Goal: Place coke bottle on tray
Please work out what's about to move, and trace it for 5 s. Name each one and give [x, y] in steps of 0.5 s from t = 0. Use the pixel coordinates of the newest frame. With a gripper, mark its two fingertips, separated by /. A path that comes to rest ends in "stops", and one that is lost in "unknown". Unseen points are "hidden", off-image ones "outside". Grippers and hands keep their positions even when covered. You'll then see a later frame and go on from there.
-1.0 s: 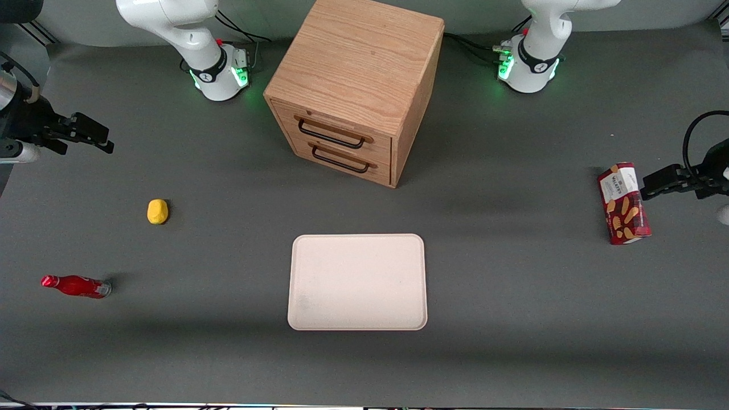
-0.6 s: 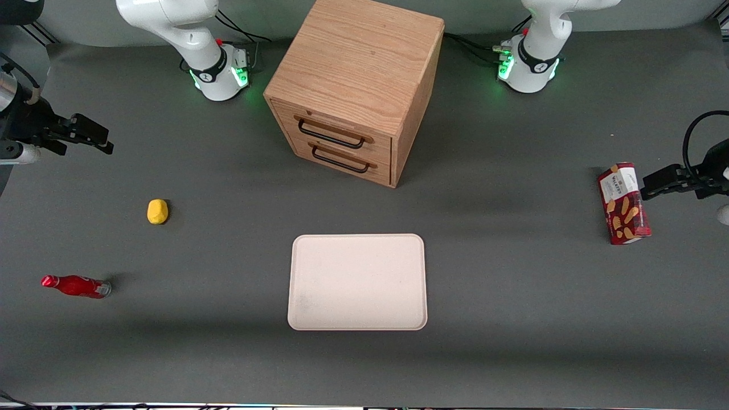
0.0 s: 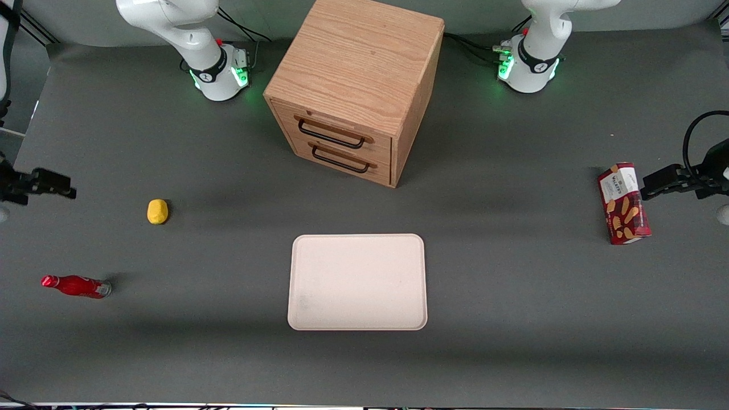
red coke bottle: [77, 286] [77, 286] [77, 286] [77, 286] [77, 286] [76, 286] [76, 286] [79, 280] [83, 264] [147, 265] [229, 270]
gripper: [31, 199]/[75, 194] [16, 251]/[59, 242] [17, 273]/[56, 260] [36, 285]/[72, 272] [38, 288]/[74, 276] [44, 289]/[73, 278] [54, 287]/[68, 282] [54, 282]/[67, 276] [50, 263]/[65, 257] [123, 254]/[139, 249] [211, 258]/[228, 254]

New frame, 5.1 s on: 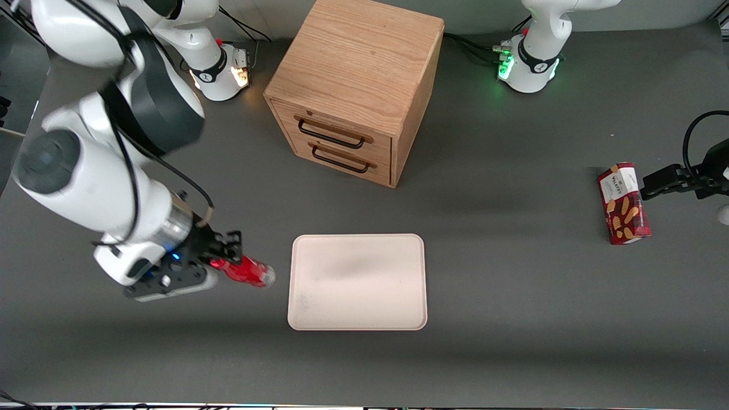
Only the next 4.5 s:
red coke bottle: [244, 271] [282, 298] [302, 303] [306, 301] stops
gripper: [223, 266]/[239, 262] [266, 300]/[281, 296] [286, 299]/[300, 295] [290, 300]/[303, 296] [280, 304]/[311, 294] [275, 309]/[310, 299] [231, 285]/[270, 277] [125, 213]/[163, 215] [79, 144]/[117, 147] unknown

